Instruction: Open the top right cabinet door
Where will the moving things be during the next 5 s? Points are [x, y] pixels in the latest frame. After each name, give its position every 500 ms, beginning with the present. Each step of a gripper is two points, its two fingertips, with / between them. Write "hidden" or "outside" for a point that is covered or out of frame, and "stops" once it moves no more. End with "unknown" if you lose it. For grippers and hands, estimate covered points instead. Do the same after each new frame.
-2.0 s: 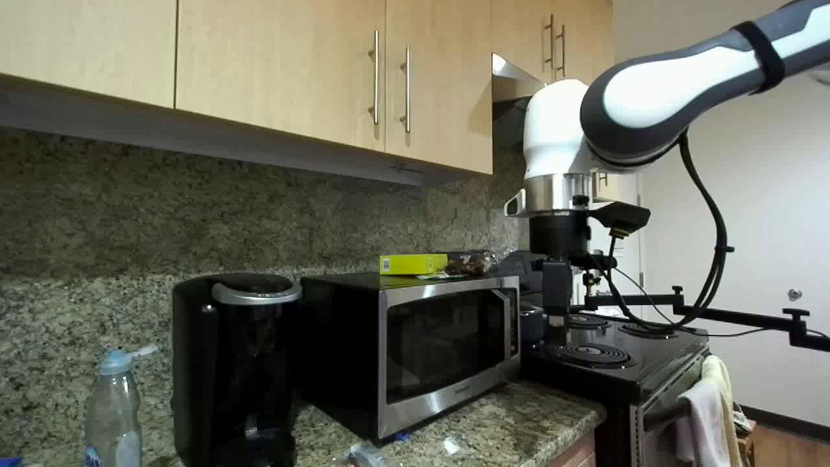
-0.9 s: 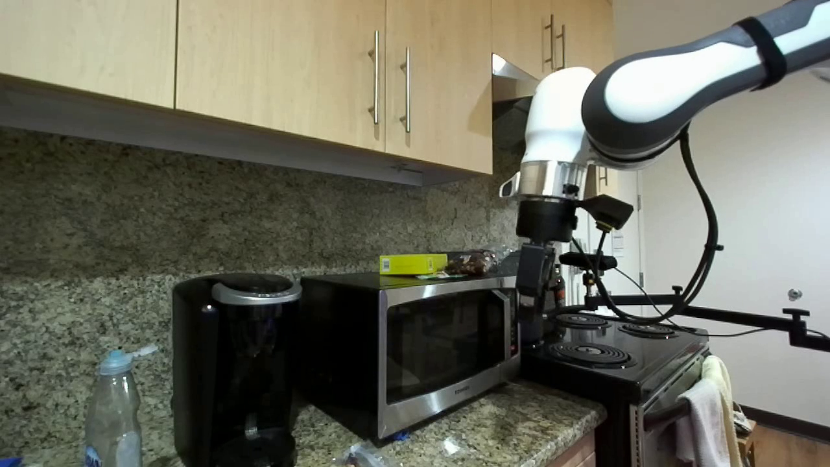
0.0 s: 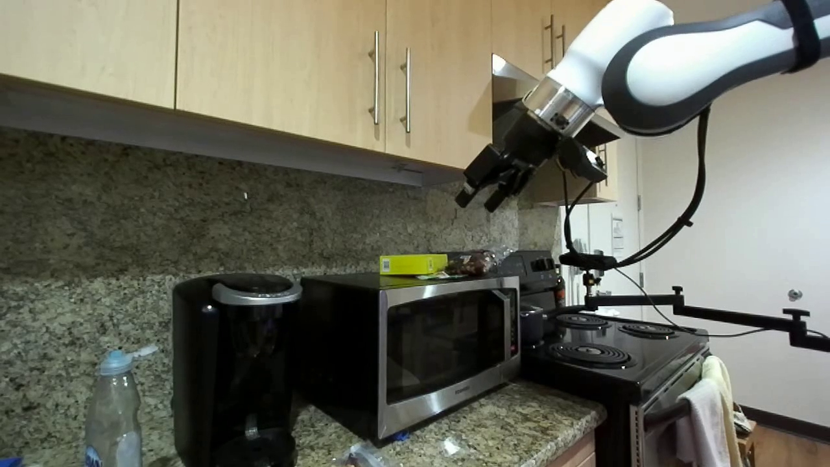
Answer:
gripper: [488, 209]/[460, 205] [483, 180]/[452, 175] [475, 154]/[443, 144] [458, 49]/[417, 21] [453, 34]/[410, 6] [453, 34]/[410, 5] [481, 29]/[442, 3] [477, 31]/[442, 11] [476, 36]/[442, 19] [464, 68]/[431, 55] [457, 77]/[425, 68]

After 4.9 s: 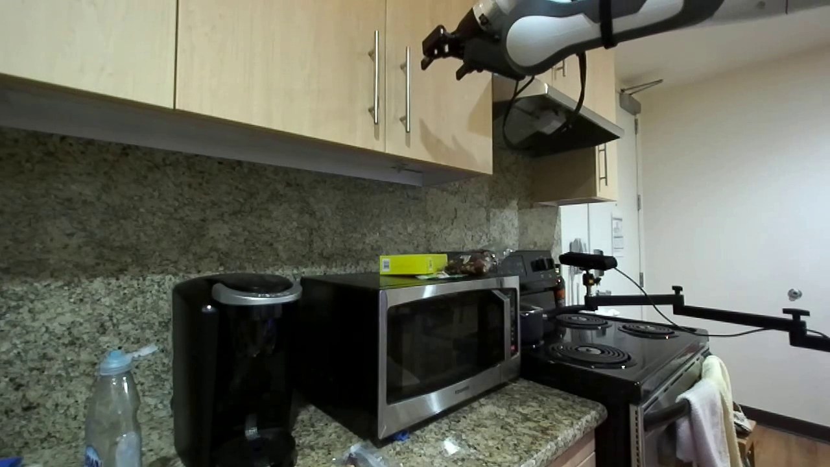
gripper: [456, 77]/[424, 67] [457, 79]/[426, 71] [444, 83]/[413, 74] [434, 85]/[408, 78] [421, 85]/[410, 82] [416, 84]/[413, 83] [418, 81]/[415, 80] [430, 81]/[419, 77] [442, 81]/[416, 73] [433, 84]/[403, 74] [423, 85]/[404, 79]

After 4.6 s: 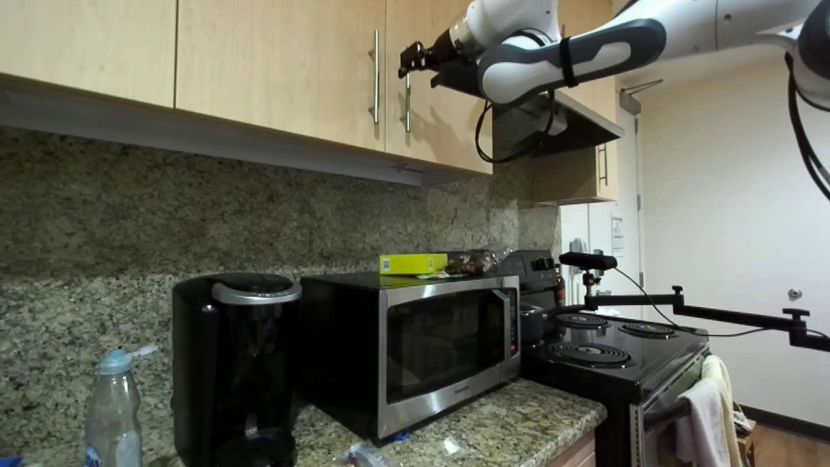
light wood cabinet door with metal handle: [440, 80] [440, 80] [441, 80] [442, 80] [446, 80] [458, 79] [467, 78] [476, 77] [485, 77] [491, 77] [470, 78]
gripper: [431, 85]/[402, 75] [420, 85]/[405, 80] [410, 82]/[405, 81] [412, 81]/[408, 80] [423, 77]/[418, 75] [451, 68]/[447, 66] [467, 64]/[462, 62] [472, 64]/[467, 62] [502, 62]/[493, 59] [534, 69]/[509, 57] [558, 59]/[527, 48]

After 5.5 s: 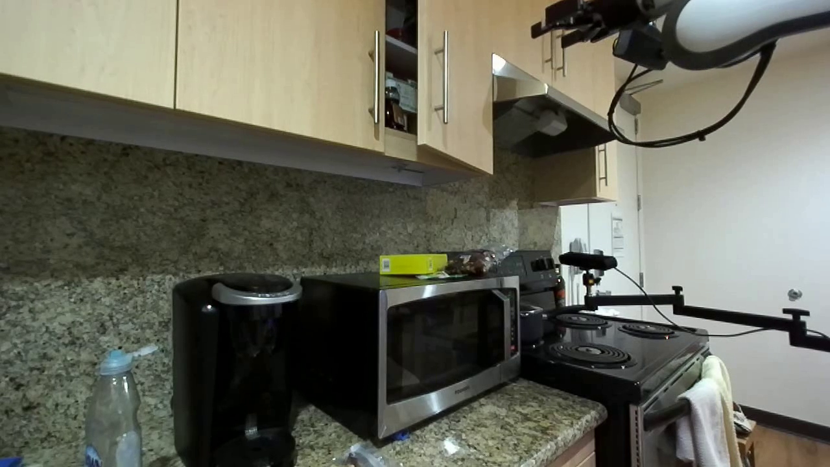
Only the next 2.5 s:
light wood cabinet door with metal handle: [456, 79] [448, 79] [444, 80] stops
gripper: [561, 43]/[533, 33] [560, 44]/[532, 34] [558, 36]/[533, 18] [577, 44]/[557, 22] [581, 65]/[563, 43] [581, 65]/[563, 43]

